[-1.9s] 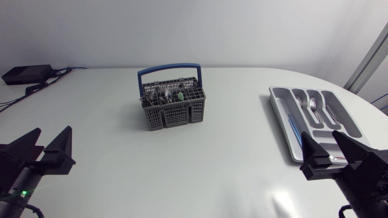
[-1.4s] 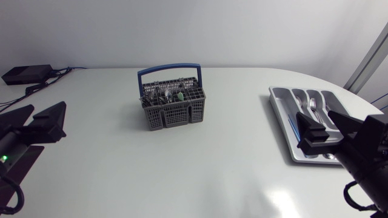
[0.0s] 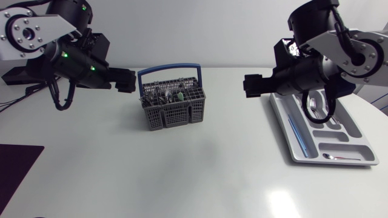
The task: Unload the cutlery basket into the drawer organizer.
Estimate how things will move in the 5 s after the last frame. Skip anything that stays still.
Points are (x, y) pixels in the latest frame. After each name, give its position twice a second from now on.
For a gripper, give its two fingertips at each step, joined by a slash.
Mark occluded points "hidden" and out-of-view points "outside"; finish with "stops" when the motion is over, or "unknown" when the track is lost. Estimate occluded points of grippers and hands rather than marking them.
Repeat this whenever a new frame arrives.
small metal spoon: (147, 108) (147, 108) (147, 108) (147, 108) (147, 108) (147, 108) (147, 107) (147, 105) (147, 103) (141, 93) (143, 87)
robot's left gripper: (112, 91)/(137, 94) (124, 102)/(146, 99) (133, 115)/(152, 107) (130, 112)/(147, 103) (135, 110)/(146, 103) (137, 109)/(148, 103) (140, 107)/(151, 100) (141, 106)/(151, 99) (138, 100)/(149, 93) (131, 87)/(142, 78) (131, 78)/(141, 67)
robot's right gripper: (245, 92)/(273, 91) (241, 100)/(269, 100) (240, 101)/(267, 101) (238, 102)/(265, 102) (238, 103)/(264, 103) (236, 103)/(263, 103) (236, 103)/(262, 103) (228, 105)/(255, 105) (219, 110)/(246, 108) (217, 114)/(243, 111) (213, 117)/(239, 112)

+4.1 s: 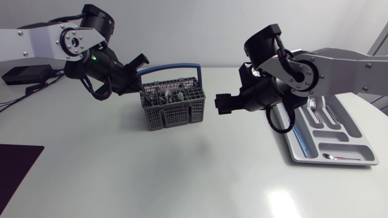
small metal spoon: (147, 102) (139, 90) (145, 87) (158, 89) (176, 97) (191, 102) (192, 103) (194, 103) (196, 103) (228, 108) (261, 116)
robot's left gripper: (137, 96)/(147, 89) (130, 84)/(140, 75) (135, 79)/(145, 69) (151, 85)/(162, 75) (170, 98)/(181, 88) (184, 94)/(184, 93) (186, 94)/(186, 94) (186, 93)/(186, 92) (172, 97)/(183, 83) (152, 88)/(166, 75) (138, 100)/(154, 94)
robot's right gripper: (219, 110)/(245, 108) (217, 114)/(243, 112) (212, 119)/(237, 112) (210, 127)/(232, 113) (193, 123)/(213, 107) (182, 116)/(198, 102) (187, 110)/(193, 103) (189, 105)/(189, 104) (191, 103)/(191, 103) (220, 111)/(220, 111) (256, 116)/(256, 116)

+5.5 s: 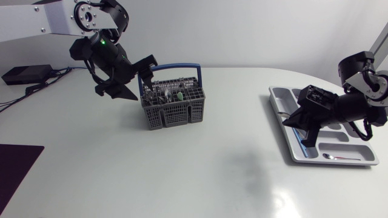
small metal spoon: (293, 124) (324, 139) (343, 144) (348, 147) (341, 154) stops
robot's left gripper: (137, 103)/(154, 94) (143, 108)/(159, 98) (143, 106)/(161, 92) (145, 105)/(165, 89) (144, 113)/(162, 99) (143, 109)/(155, 99) (140, 103)/(151, 92) (136, 103)/(148, 92) (140, 107)/(151, 97) (144, 105)/(151, 99) (147, 103)/(149, 102)
robot's right gripper: (283, 126)/(283, 126) (314, 141)/(314, 141) (333, 148)/(333, 148) (341, 151)/(341, 150) (338, 148)/(337, 137) (316, 151)/(314, 131) (292, 150)/(292, 127) (262, 147)/(263, 123) (240, 152)/(242, 128) (231, 155)/(233, 131) (220, 156)/(222, 132)

